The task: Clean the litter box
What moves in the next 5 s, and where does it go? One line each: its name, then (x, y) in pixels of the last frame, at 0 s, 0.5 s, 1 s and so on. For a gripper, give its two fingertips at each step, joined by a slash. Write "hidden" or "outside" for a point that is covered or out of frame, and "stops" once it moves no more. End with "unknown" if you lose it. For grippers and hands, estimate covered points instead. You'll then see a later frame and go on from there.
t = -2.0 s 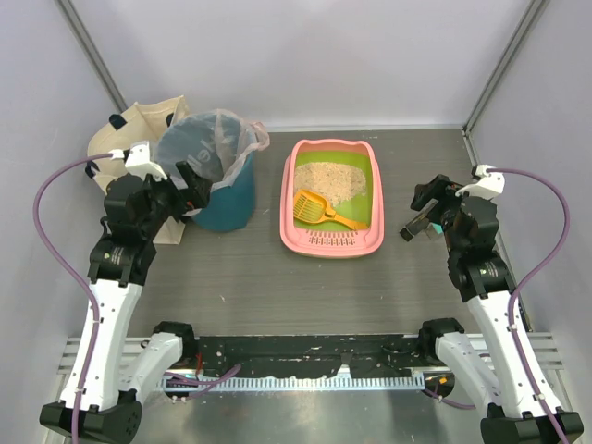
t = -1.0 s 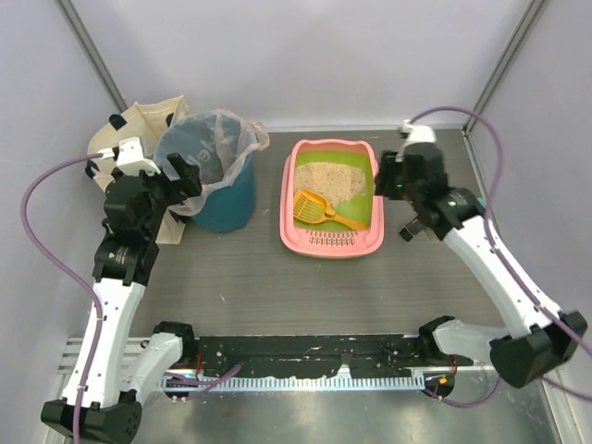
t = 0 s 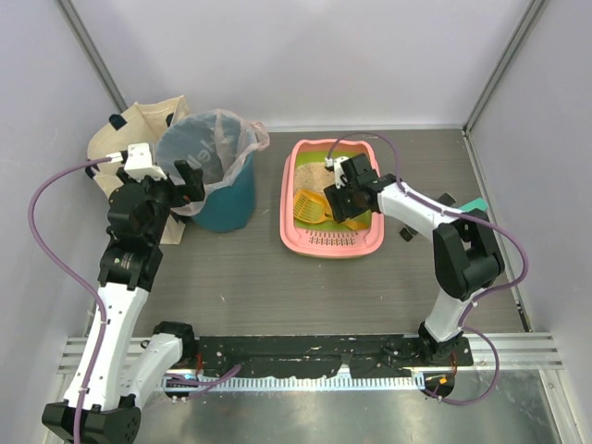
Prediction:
orange litter scoop: (322, 211) (322, 210) (323, 204) (329, 193) (336, 183) (336, 172) (335, 158) (332, 180) (337, 200) (340, 215) (340, 220)
robot's left gripper: (162, 172)/(200, 168) (163, 172)/(200, 168) (164, 172)/(201, 169) (167, 171)/(204, 170) (208, 173)/(240, 186) (213, 174)/(245, 188) (216, 174)/(248, 190) (239, 182)/(268, 203) (295, 202)/(312, 235) (322, 206)/(332, 241) (325, 204)/(335, 240)
robot's right gripper: (335, 219)/(350, 211) (328, 224)/(341, 216) (331, 224)/(336, 221) (337, 215)/(343, 212) (346, 208)/(353, 205) (344, 203)/(351, 200) (340, 183)/(347, 181) (341, 208)/(348, 205) (346, 238)/(353, 237) (346, 242)/(353, 240) (346, 244)/(353, 242)

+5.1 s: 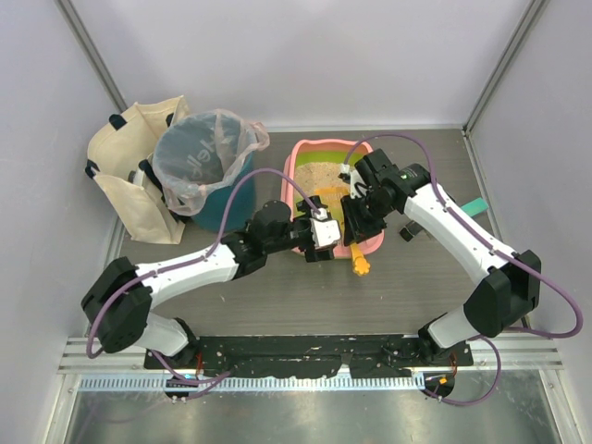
orange litter scoop: (339, 221) (339, 223) (336, 223) (333, 225) (329, 223) (330, 226) (330, 227) (335, 223) (343, 212) (348, 206) (351, 208)
robot's left gripper: (328, 209)/(336, 244) (333, 209)/(340, 239) (334, 220)/(337, 233) (334, 223)/(336, 230) (332, 219)/(335, 226) (331, 230)/(333, 237) (331, 224)/(333, 231) (322, 200)/(336, 234) (298, 194)/(323, 218) (276, 193)/(304, 201) (283, 203)/(295, 205)
robot's right gripper: (346, 245)/(353, 243) (346, 244)/(353, 242) (344, 242)/(350, 240) (343, 235)/(352, 233) (346, 232)/(364, 227) (342, 235)/(355, 230) (340, 247)/(348, 244) (348, 242)/(357, 239) (354, 230)/(363, 227) stops

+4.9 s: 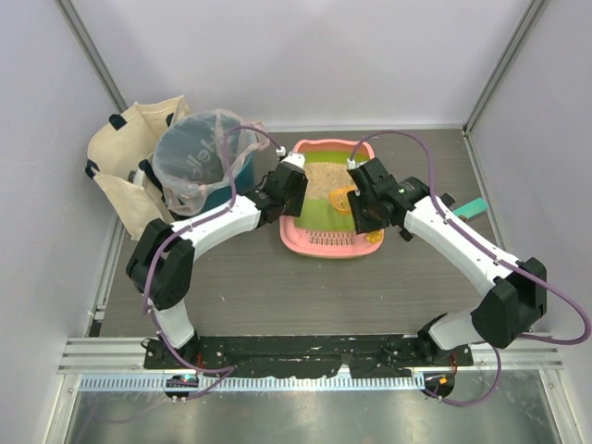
orange litter scoop: (351, 208) (350, 209) (351, 213) (358, 226) (365, 228) (373, 226) (369, 228) (367, 229) (369, 235) (366, 242) (362, 238)
pink and green litter box: (332, 198) (332, 203) (335, 213) (341, 224) (341, 225) (351, 228) (352, 227) stops
robot's left gripper: (278, 201)/(295, 205) (284, 209)/(293, 210) (289, 222)/(298, 223) (283, 241)/(309, 244) (268, 242)/(296, 242) (268, 250)/(287, 246) (285, 245)/(300, 240) (295, 247)/(303, 244) (301, 245)/(305, 244) stops
robot's right gripper: (358, 230)/(367, 228) (357, 229)/(366, 227) (358, 234)/(367, 232) (365, 245)/(375, 243) (373, 246)/(382, 243) (381, 245)/(391, 243) (376, 243)/(386, 241) (372, 247)/(382, 245) (377, 254)/(387, 251) (374, 260)/(384, 257) (372, 260)/(381, 257)

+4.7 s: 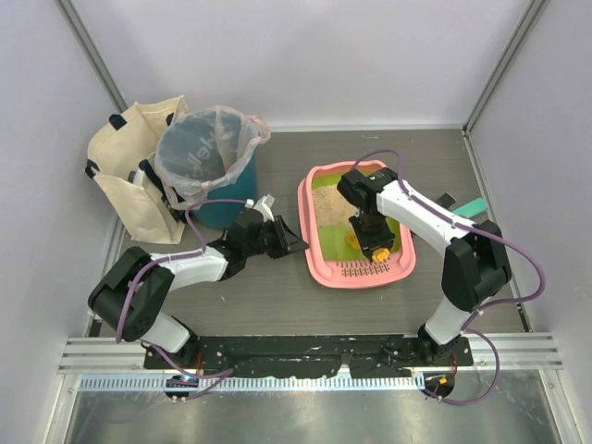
orange litter scoop: (364, 242) (360, 233) (358, 229) (355, 226) (354, 225) (357, 225) (359, 225) (359, 222) (363, 226) (366, 237) (361, 233)
robot's left gripper: (304, 246)/(306, 245) (304, 246)/(306, 245) (304, 246)/(306, 245) (304, 246)/(307, 245) (304, 246)/(307, 245) (303, 246)/(306, 246) (302, 247)/(305, 247) (303, 247)/(305, 247) (299, 248)/(304, 248) (302, 231)/(320, 232) (299, 218)/(320, 220)
robot's right gripper: (372, 261)/(382, 258) (369, 257)/(378, 254) (365, 254)/(374, 251) (361, 256)/(370, 254) (363, 255)/(371, 253) (360, 253)/(369, 251) (363, 250)/(371, 248) (362, 248)/(371, 246) (367, 251)/(377, 250) (370, 257)/(380, 255) (367, 250)/(376, 248)

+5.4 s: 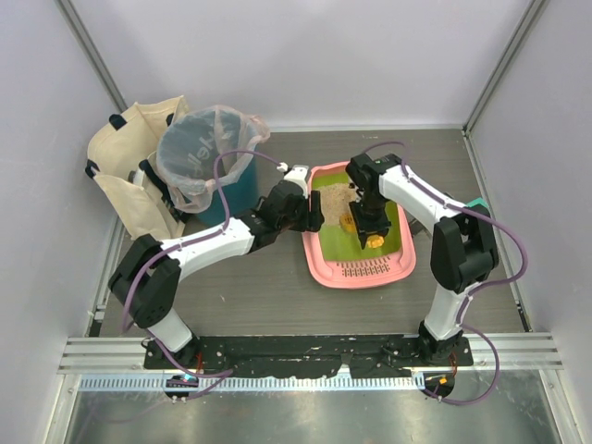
orange litter scoop: (358, 227) (353, 219) (352, 217) (352, 217) (352, 218) (353, 219) (355, 220) (358, 218) (361, 215) (360, 216) (358, 222)
robot's left gripper: (304, 216)/(322, 218) (308, 215)/(320, 217) (308, 215)/(320, 217) (308, 215)/(320, 216) (305, 214)/(322, 217) (304, 209)/(322, 212) (303, 211)/(321, 215) (295, 217)/(317, 223) (288, 204)/(312, 211) (277, 196)/(302, 202) (275, 203)/(300, 210)
robot's right gripper: (364, 248)/(373, 247) (358, 244)/(367, 243) (353, 239)/(362, 238) (354, 243)/(362, 242) (357, 244)/(365, 242) (358, 244)/(366, 242) (358, 242)/(367, 240) (359, 240)/(367, 238) (361, 238)/(370, 236) (361, 242)/(370, 240) (359, 244)/(368, 243)

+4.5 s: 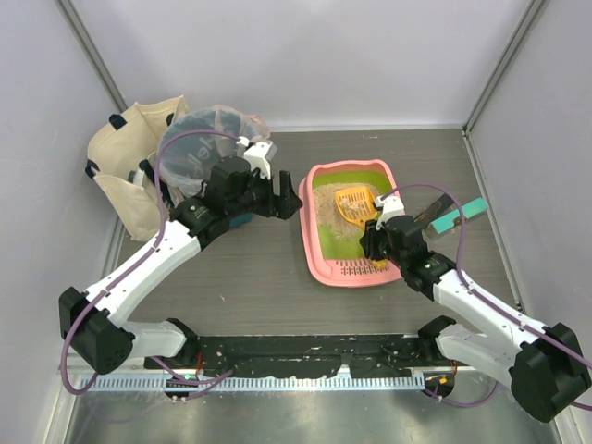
orange litter scoop: (360, 216) (358, 223) (354, 229) (359, 228) (356, 231) (354, 227) (353, 223) (352, 225) stops
teal bin with plastic liner: (210, 165) (210, 165) (210, 165) (210, 165) (210, 165) (210, 165) (210, 165) (210, 165) (212, 166) (218, 171) (229, 178)
robot's left gripper: (277, 196)/(301, 202) (275, 203)/(300, 210) (276, 202)/(300, 209) (276, 201)/(300, 209) (275, 199)/(299, 207) (273, 195)/(297, 204) (198, 151)/(228, 147) (139, 165)/(170, 152) (153, 168)/(171, 160) (166, 167)/(172, 164) (173, 168)/(177, 166)
robot's right gripper: (361, 241)/(370, 239) (358, 245)/(367, 244) (360, 251)/(369, 250) (353, 263)/(362, 261) (358, 255)/(368, 254) (359, 251)/(368, 249) (353, 249)/(362, 248) (350, 255)/(359, 254) stops

